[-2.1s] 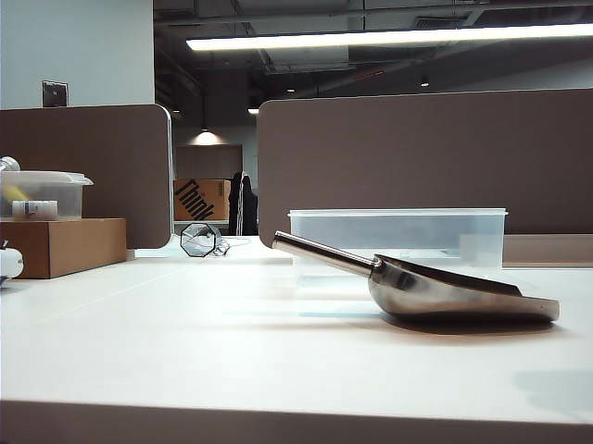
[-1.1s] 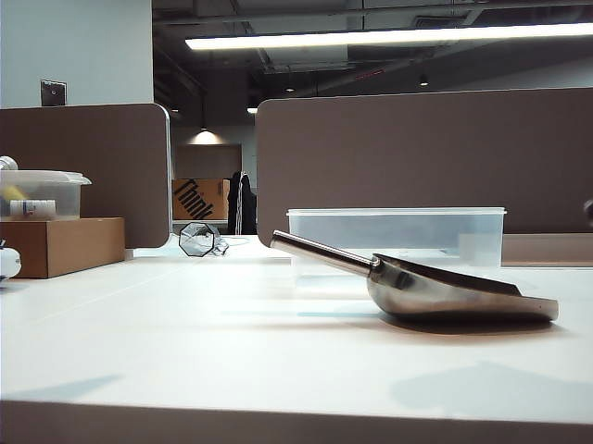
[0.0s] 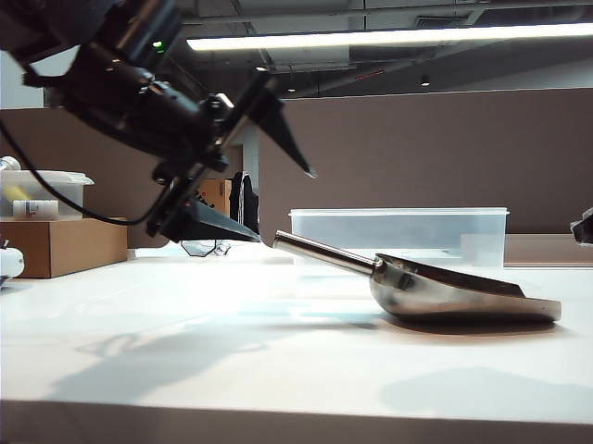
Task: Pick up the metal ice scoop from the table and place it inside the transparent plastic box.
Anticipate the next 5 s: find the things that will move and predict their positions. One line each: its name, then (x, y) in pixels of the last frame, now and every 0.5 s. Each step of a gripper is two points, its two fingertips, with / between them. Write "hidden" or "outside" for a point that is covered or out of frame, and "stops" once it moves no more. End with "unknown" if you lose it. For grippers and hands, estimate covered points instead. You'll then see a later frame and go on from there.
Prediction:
metal ice scoop: (428, 283) (428, 283) (429, 284) (430, 282) (435, 266) (431, 223) (403, 158) (400, 138) (399, 185) (394, 208) (394, 222)
robot's left gripper: (259, 238)/(313, 174) (296, 248)/(353, 181) (318, 277)/(356, 205) (323, 278)/(346, 228) (329, 254)/(335, 240) (354, 194)/(358, 180) (296, 145)/(298, 132) (329, 150)/(332, 138) (326, 173)/(329, 162) (319, 190)/(322, 179) (318, 193)/(325, 163)
robot's right gripper: (572, 236)/(572, 236) (572, 236)/(572, 236) (575, 236)/(575, 236) (580, 236)/(580, 236) (580, 236)/(580, 236) (581, 215)/(581, 215) (581, 215)/(581, 215) (582, 215)/(582, 215) (591, 204)/(591, 204) outside outside

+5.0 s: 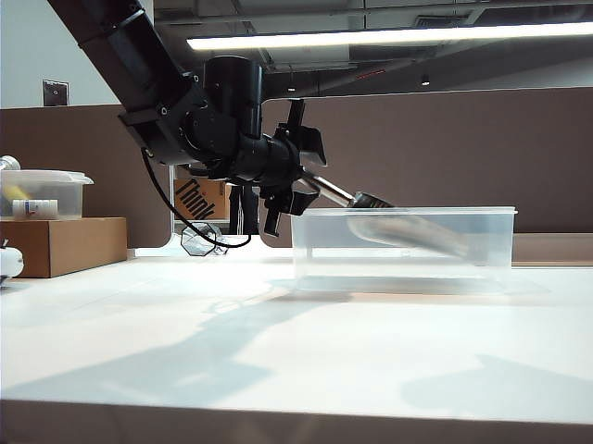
metal ice scoop: (394, 222) (416, 229) (421, 237) (412, 251) (414, 256) stops
robot's left gripper: (318, 192)/(325, 163) (343, 187)/(347, 147) (354, 190)/(351, 138) (299, 175)/(294, 125) (286, 18)/(285, 13) outside stops

